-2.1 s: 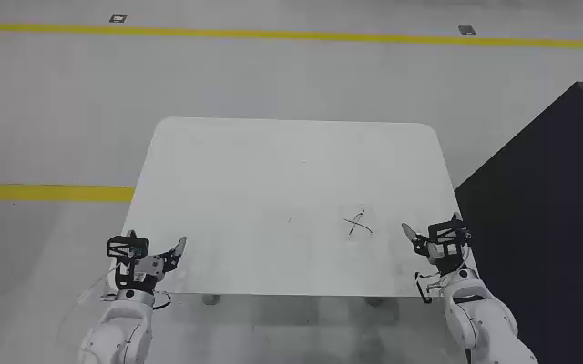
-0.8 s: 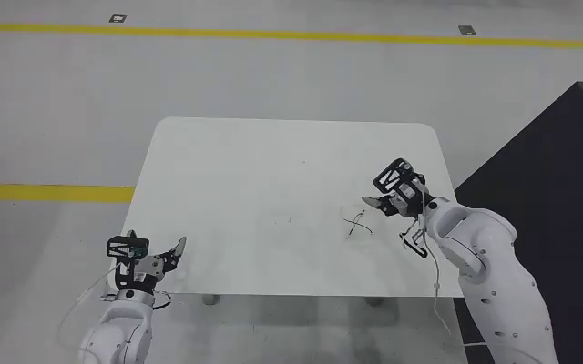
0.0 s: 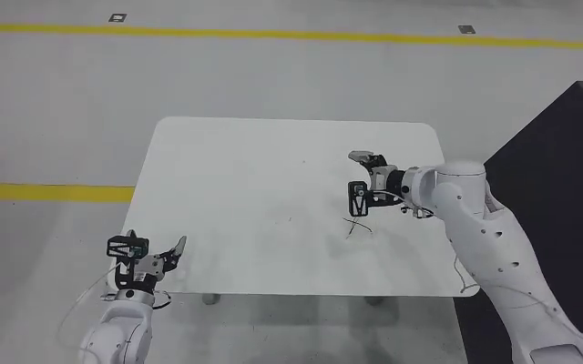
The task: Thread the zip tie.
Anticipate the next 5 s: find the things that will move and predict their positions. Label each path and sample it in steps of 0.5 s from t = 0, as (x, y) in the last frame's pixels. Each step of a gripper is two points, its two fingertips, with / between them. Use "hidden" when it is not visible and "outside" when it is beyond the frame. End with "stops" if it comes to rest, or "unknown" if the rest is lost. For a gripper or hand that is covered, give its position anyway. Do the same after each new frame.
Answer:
clear plastic sheet with black zip ties: (357, 223) (357, 223) (357, 223) (357, 223) (356, 222) (355, 220) (351, 214) (349, 210) stops
robot's right gripper: (355, 207)/(353, 152) (357, 219)/(339, 170) (383, 221)/(348, 178) (380, 223)/(349, 192) (363, 223)/(349, 211) (359, 221)/(345, 210) (353, 220)/(343, 211) (346, 214)/(346, 214) (344, 206)/(344, 205) (351, 209)/(351, 209) (362, 214)/(355, 206)

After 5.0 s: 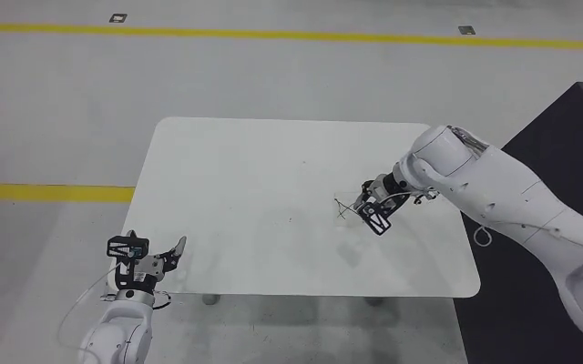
robot's right gripper: (362, 214)/(355, 206) (354, 216)/(346, 208) (350, 214)/(343, 207) (349, 214)/(341, 207) (346, 213)/(339, 208) (342, 212)/(338, 209) (344, 214)/(343, 213) (346, 196)/(346, 196) (343, 193)/(342, 193) stops

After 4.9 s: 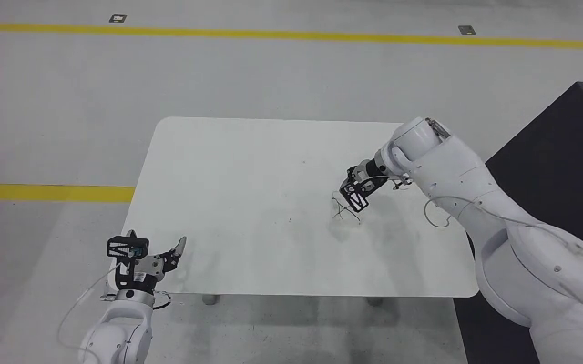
robot's right gripper: (343, 193)/(342, 193) (342, 193)/(342, 193) (343, 203)/(342, 202) (347, 210)/(340, 204) (344, 214)/(336, 207) (343, 215)/(336, 210) (347, 207)/(346, 206) (347, 205)/(346, 205) (352, 203)/(352, 203) (346, 203)/(343, 203) (343, 209)/(332, 209)

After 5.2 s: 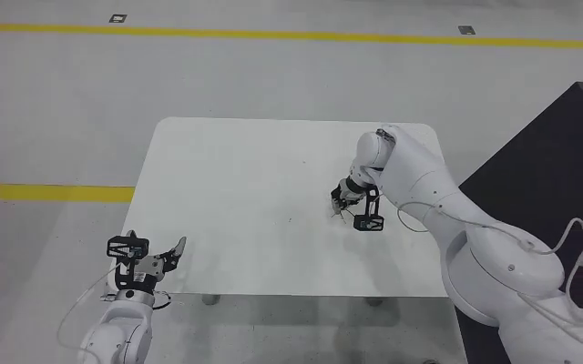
robot's right gripper: (342, 209)/(332, 209) (350, 203)/(349, 203) (348, 203)/(348, 203) (339, 202)/(339, 202) (337, 207)/(332, 207) (338, 207)/(331, 208) (338, 207)/(331, 208) (337, 205)/(336, 205) (335, 210)/(335, 210) stops

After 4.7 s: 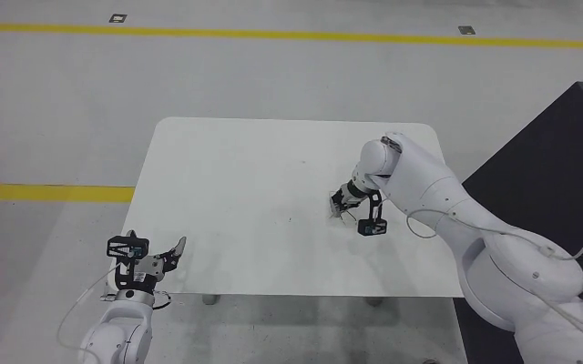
robot's right gripper: (341, 211)/(331, 211) (341, 212)/(329, 212) (342, 215)/(330, 215) (341, 215)/(329, 214) (334, 213)/(333, 213) (333, 212)/(333, 212) (333, 212)/(333, 212) (348, 198)/(348, 198) (340, 193)/(340, 193) (334, 198)/(334, 198) (330, 168)/(329, 167)

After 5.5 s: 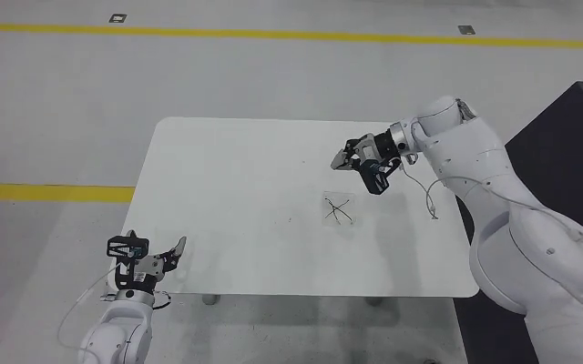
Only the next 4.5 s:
robot's right gripper: (330, 168)/(330, 168) (318, 142)/(318, 142) (288, 142)/(288, 141) (301, 149)/(301, 149) (305, 157)/(305, 156) (334, 201)/(334, 201) (326, 207)/(326, 206) (346, 214)/(347, 214) (340, 212)/(340, 212) (341, 205)/(341, 205)

